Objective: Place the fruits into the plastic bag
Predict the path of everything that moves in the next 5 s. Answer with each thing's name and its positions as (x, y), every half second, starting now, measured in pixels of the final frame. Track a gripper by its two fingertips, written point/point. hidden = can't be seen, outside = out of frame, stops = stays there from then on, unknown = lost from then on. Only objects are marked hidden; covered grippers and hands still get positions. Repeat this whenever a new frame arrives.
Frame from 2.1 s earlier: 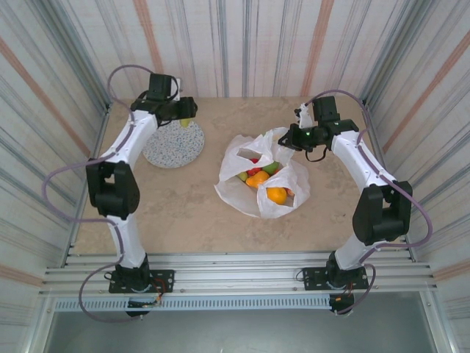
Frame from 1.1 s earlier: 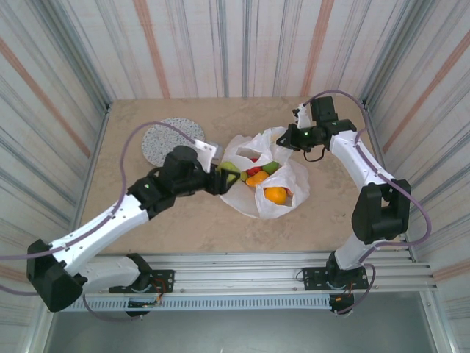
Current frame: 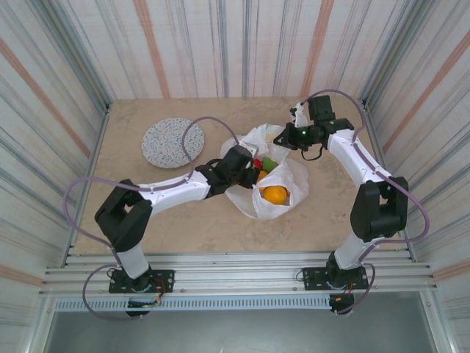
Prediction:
green pear: (248, 175) (247, 175) (245, 177) (244, 177) (244, 177) (246, 173) (247, 170) (248, 167) (248, 161) (248, 155) (250, 147)
white plastic bag: (265, 174) (265, 174) (264, 174) (264, 174) (264, 173) (265, 170) (265, 167) (266, 164) (266, 163) stops
robot's left gripper: (242, 166)/(258, 173) (240, 164)/(258, 171) (239, 166)/(258, 174) (237, 174)/(255, 184) (206, 177)/(230, 182) (223, 198)/(234, 198) (242, 178)/(242, 178) (236, 168)/(236, 168) (239, 154)/(239, 154) (236, 148)/(236, 148) (235, 133)/(236, 133)
robot's right gripper: (274, 142)/(274, 142) (275, 142)/(275, 142) (275, 142)/(275, 142) (276, 142)/(276, 142) (276, 142)/(276, 142) (275, 142)/(275, 142) (282, 136)/(282, 136) (284, 134)/(284, 134) (290, 122)/(290, 122) (293, 127)/(293, 127) (295, 121)/(295, 121)

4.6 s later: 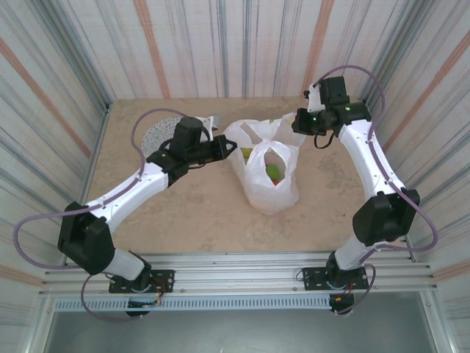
green pear: (248, 154) (250, 146) (253, 139) (260, 138) (251, 143) (241, 147) (235, 149) stops
white plastic bag: (267, 162) (265, 159) (264, 155) (268, 149) (261, 149) (254, 149) (248, 150) stops
yellow-orange mango: hidden hidden hidden (261, 166) hidden hidden hidden (239, 162) stops
dark green fruit: (272, 173) (267, 167) (264, 162) (272, 161) hidden hidden hidden hidden hidden hidden hidden
robot's left gripper: (236, 145)/(236, 145) (236, 135)/(236, 135) (235, 140)/(235, 140) (236, 130)/(236, 130) (229, 122)/(229, 122) (215, 126)/(226, 124) (183, 114)/(206, 113) (142, 147)/(170, 143) (135, 168)/(161, 164) (143, 169)/(167, 169) (143, 166)/(167, 167)
robot's right gripper: (293, 127)/(293, 127) (295, 121)/(295, 121) (297, 121)/(297, 121) (302, 119)/(302, 119) (298, 121)/(298, 121) (290, 115)/(302, 118) (301, 87)/(325, 92) (326, 125)/(355, 132) (323, 161)/(349, 167) (315, 166)/(339, 170) (315, 161)/(338, 165)

